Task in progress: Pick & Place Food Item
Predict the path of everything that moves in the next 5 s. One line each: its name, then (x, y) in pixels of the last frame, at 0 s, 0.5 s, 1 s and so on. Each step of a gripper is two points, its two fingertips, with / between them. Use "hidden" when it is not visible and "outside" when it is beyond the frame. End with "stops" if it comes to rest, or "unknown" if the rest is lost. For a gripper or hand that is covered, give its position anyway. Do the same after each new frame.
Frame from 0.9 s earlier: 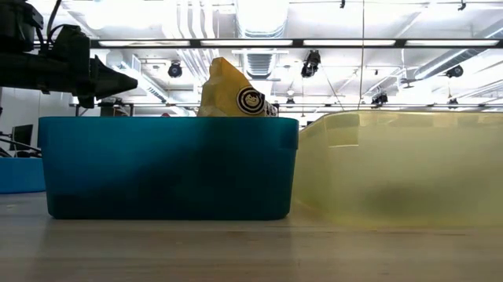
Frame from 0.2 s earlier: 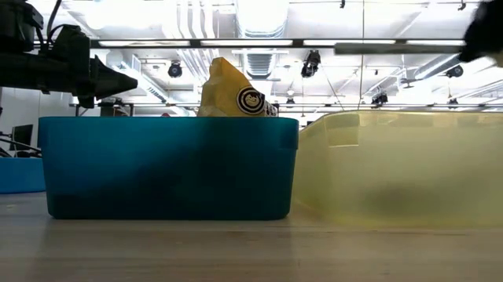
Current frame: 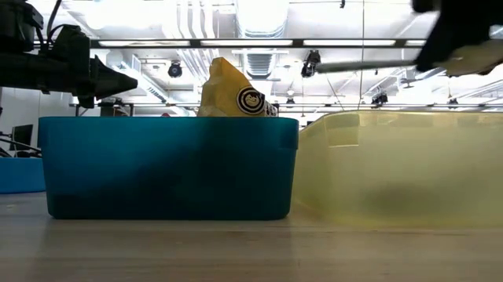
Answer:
grey and tan utensil: (413, 63) (409, 102) (399, 162) (391, 191) (388, 198) stops
robot's right gripper: (420, 65)/(420, 67) (398, 103)/(400, 105) (396, 153)/(398, 154) (388, 170)/(391, 171) (381, 167)/(392, 172) (370, 134)/(379, 140) (345, 48)/(348, 56) outside outside (438, 12)/(426, 22) (442, 31)/(428, 40)

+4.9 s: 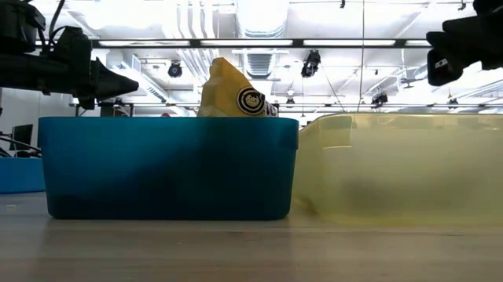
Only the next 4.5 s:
robot's right gripper: (442, 27)/(428, 36) (449, 45)/(434, 53) stops

